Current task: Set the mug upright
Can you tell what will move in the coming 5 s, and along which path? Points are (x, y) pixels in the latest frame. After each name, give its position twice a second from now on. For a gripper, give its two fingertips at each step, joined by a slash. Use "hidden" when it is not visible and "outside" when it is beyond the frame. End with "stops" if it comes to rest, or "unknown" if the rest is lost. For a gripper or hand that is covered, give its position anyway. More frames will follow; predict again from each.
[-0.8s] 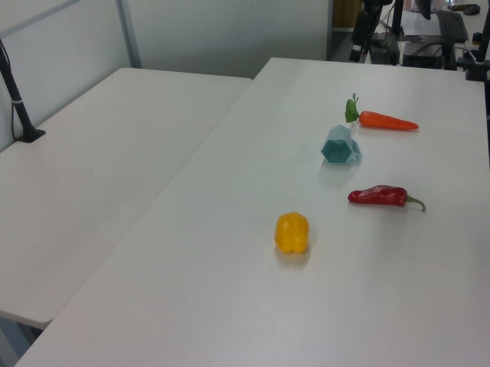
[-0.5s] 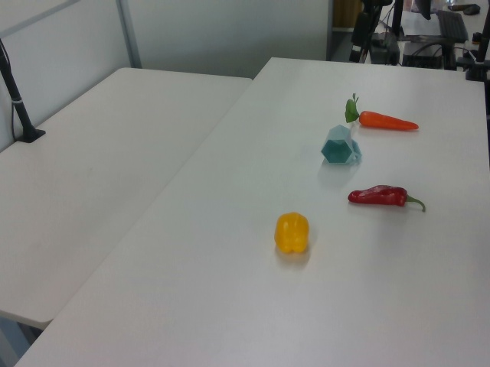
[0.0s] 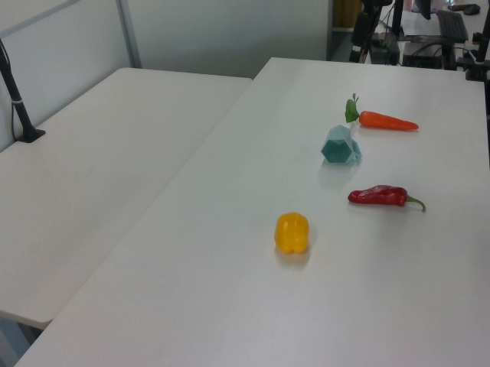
light blue hexagonal mug: (340, 145) (340, 145) (340, 145) (340, 145) (340, 145) (340, 145) (340, 145) (341, 143) (340, 138) (336, 131) (334, 125)
robot gripper: (354, 61)/(354, 50) (354, 63)/(355, 52) (350, 76)/(350, 65) (343, 109)/(341, 97) (340, 142)/(339, 130) (339, 158)/(338, 145) (336, 155)/(337, 142) (338, 148)/(338, 139) (340, 141)/(338, 136) (336, 128)/(334, 124) (332, 116)/(331, 111)

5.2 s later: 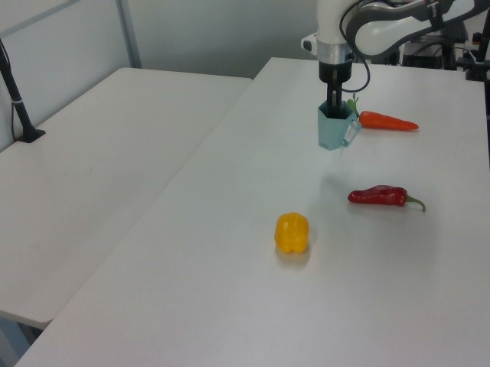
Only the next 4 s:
light blue hexagonal mug: (336, 125) (331, 147) (329, 156) stops
robot gripper: (335, 115)/(333, 111) (328, 135)/(326, 131) (326, 145)/(323, 139) (326, 147)/(319, 136) (331, 111)/(328, 98) (370, 57)/(368, 47) (383, 46)/(382, 35) (365, 54)/(366, 43) (364, 56)/(364, 45)

